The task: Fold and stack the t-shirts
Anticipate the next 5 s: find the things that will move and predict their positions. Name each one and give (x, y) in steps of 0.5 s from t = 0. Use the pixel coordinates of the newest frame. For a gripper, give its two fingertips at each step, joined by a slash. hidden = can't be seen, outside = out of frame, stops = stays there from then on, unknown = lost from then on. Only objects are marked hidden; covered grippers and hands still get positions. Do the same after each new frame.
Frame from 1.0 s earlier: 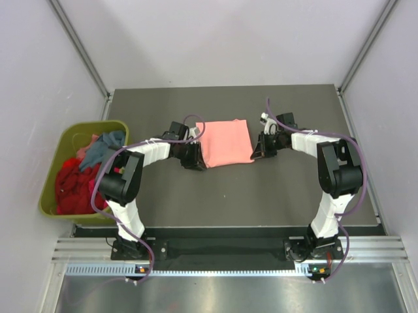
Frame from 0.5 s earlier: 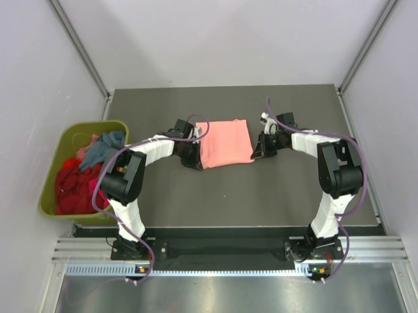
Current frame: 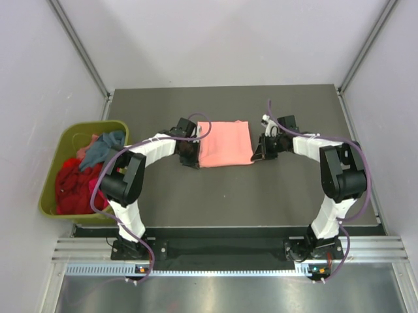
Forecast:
folded pink t-shirt: (225, 144) (225, 146) (225, 147) (225, 147) (225, 147) (225, 147) (225, 147) (225, 147) (227, 146) (242, 137) (273, 129)
robot's left gripper: (198, 167)/(198, 167) (194, 170)/(197, 170) (203, 145)/(206, 144) (203, 150)/(205, 149) (208, 142)/(211, 142) (213, 170)/(215, 170) (201, 166)/(204, 166) (199, 156)/(202, 155) (199, 154)/(202, 153) (199, 157)/(202, 156) (199, 158)/(202, 158)
robot's right gripper: (252, 159)/(252, 159) (252, 163)/(253, 163) (253, 143)/(254, 143) (242, 131)/(242, 131) (243, 126)/(244, 126) (233, 156)/(234, 156) (239, 152)/(244, 152) (244, 132)/(253, 132) (243, 136)/(246, 136) (260, 127)/(260, 127) (293, 126)/(293, 126)

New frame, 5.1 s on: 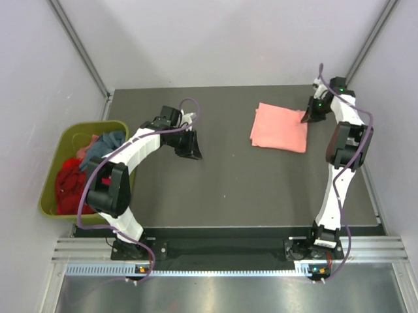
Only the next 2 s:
folded pink t-shirt: (280, 128) (303, 118) (310, 110) stops
robot's left gripper: (199, 158)/(202, 158) (200, 160)/(203, 160) (202, 162)/(205, 161) (204, 156)/(206, 156) (186, 133)/(203, 135)
robot's right gripper: (302, 122)/(302, 122) (321, 109)/(321, 109) (326, 95)/(334, 95) (298, 107)/(298, 107) (256, 129)/(275, 128)

